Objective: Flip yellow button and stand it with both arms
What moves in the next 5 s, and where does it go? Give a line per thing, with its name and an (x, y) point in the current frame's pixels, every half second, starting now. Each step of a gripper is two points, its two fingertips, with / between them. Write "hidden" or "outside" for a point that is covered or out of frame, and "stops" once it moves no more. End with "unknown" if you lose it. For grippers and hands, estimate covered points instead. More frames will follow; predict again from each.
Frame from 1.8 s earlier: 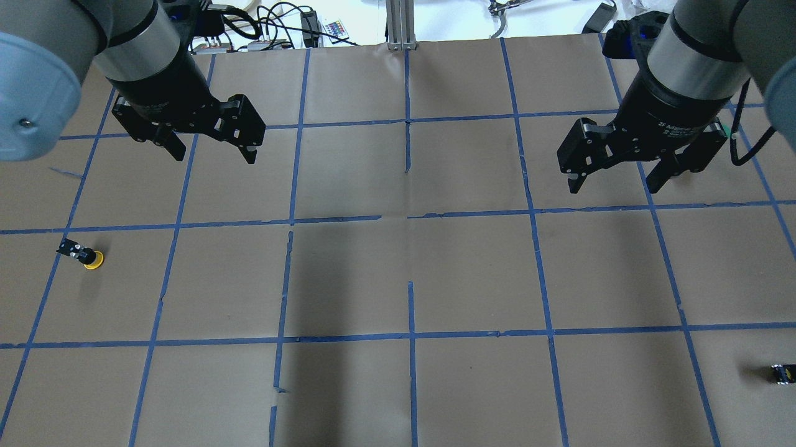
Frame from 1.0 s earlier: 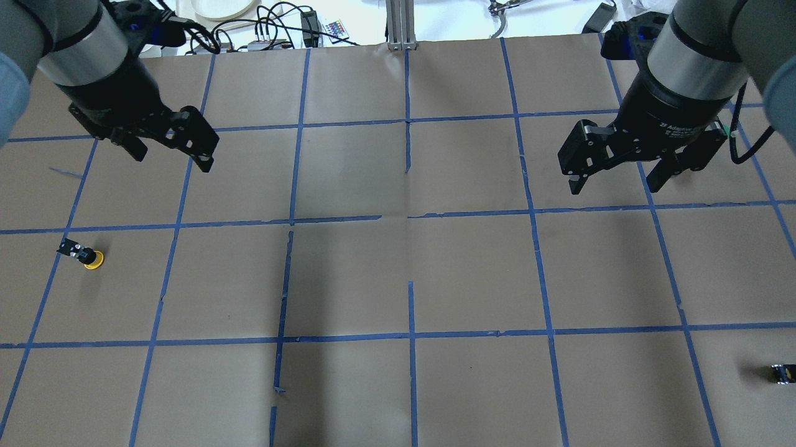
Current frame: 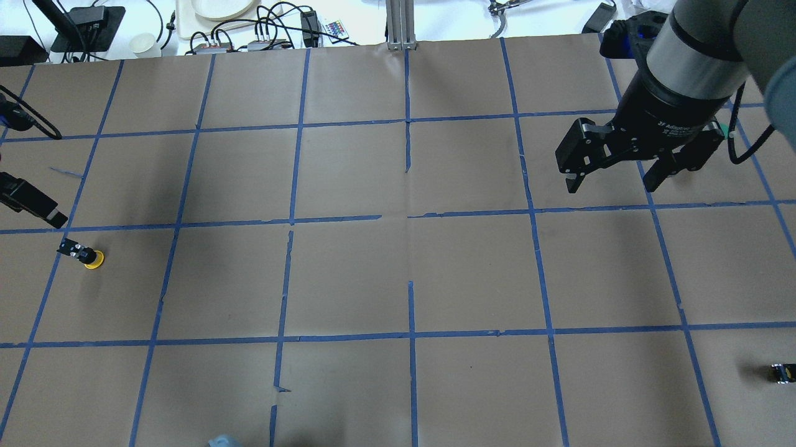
yellow push button: (82, 255) (82, 255) (82, 255) (82, 255) (85, 243) (88, 231) (191, 203) (318, 148) (384, 90) (431, 39) (442, 11)
robot's left gripper: (19, 209)/(57, 224) (25, 223)/(59, 243) (40, 232)/(72, 251) (49, 239)/(79, 256) (59, 244)/(73, 251) (63, 224)/(78, 231) (167, 198)/(179, 201) (295, 148)/(309, 140) (376, 95)/(386, 73) (406, 47)/(415, 20) (416, 17)/outside
robot's right gripper: (573, 189)/(646, 187) (573, 190)/(646, 187) (573, 190)/(646, 188) (573, 194)/(645, 191) (570, 193)/(641, 192) (565, 189)/(635, 189) (566, 183)/(639, 196) (538, 148)/(599, 191) (537, 102)/(580, 165) (529, 39)/(551, 111) (523, 9)/(536, 78)

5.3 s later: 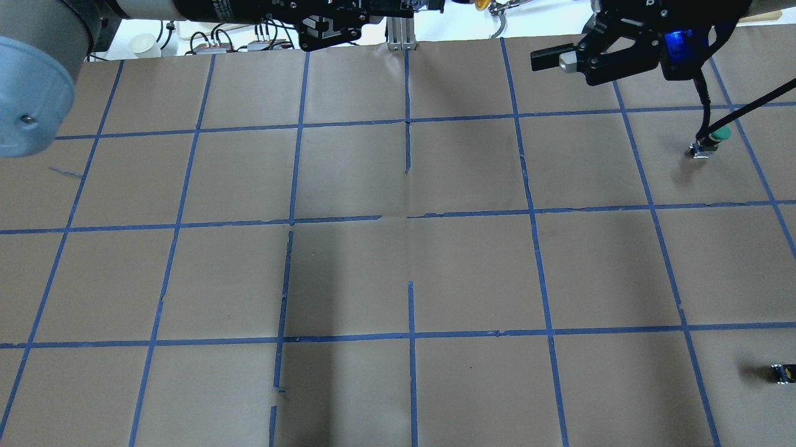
yellow push button: (446, 0) hidden hidden hidden hidden hidden hidden hidden (545, 41) (599, 84) (680, 148)
robot's left gripper: (419, 5)/outside (423, 2)/outside (424, 2)/outside (425, 2)/outside (425, 2)/outside (425, 3)/outside (413, 22)/outside (407, 20)/outside (371, 59)/outside (302, 101)/(351, 65) (199, 130)/(265, 124)
robot's right gripper: outside/(522, 63) outside/(508, 41) outside/(491, 38) outside/(478, 28) outside/(471, 31) outside/(463, 19) outside/(463, 10) outside/(496, 15) (553, 35)/(562, 69) (626, 139)/(652, 158) (700, 158)/(724, 159)

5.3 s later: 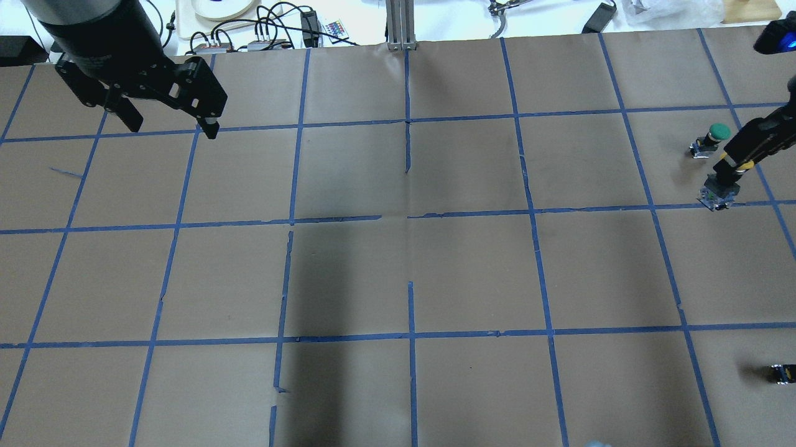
yellow push button: (725, 184) (754, 201) (776, 218) (766, 226) (757, 235) (748, 243) stops
robot's left gripper: (145, 128)/(215, 133) (151, 137)/(219, 139) (162, 146)/(229, 145) (164, 145)/(231, 144) (163, 142)/(231, 141) (163, 142)/(230, 141) (162, 138)/(229, 138) stops
robot's right gripper: (723, 169)/(741, 163) (764, 195)/(770, 177) (793, 217)/(789, 195) (778, 230)/(771, 210) (771, 238)/(763, 218) (764, 243)/(756, 223) (762, 245)/(752, 225) (778, 251)/(760, 207) outside (783, 191)/outside (681, 191)/(752, 197)

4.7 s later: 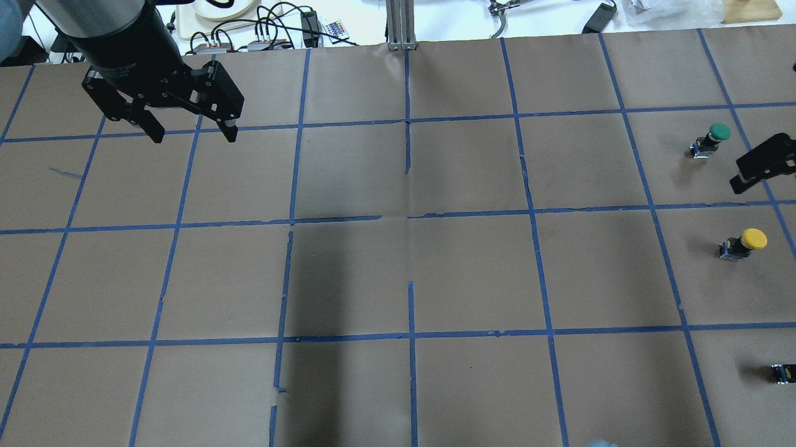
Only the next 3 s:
robot's left gripper: (164, 137)/(232, 136) (166, 136)/(233, 135) (165, 136)/(233, 135) (172, 140)/(240, 140) (175, 152)/(244, 153) (172, 147)/(241, 149) (170, 139)/(239, 142)
robot's right gripper: (743, 183)/outside (642, 203)/(716, 214) (586, 204)/(663, 217) (561, 203)/(636, 212) (580, 197)/(655, 208) (589, 198)/(665, 207) (587, 197)/(663, 204)

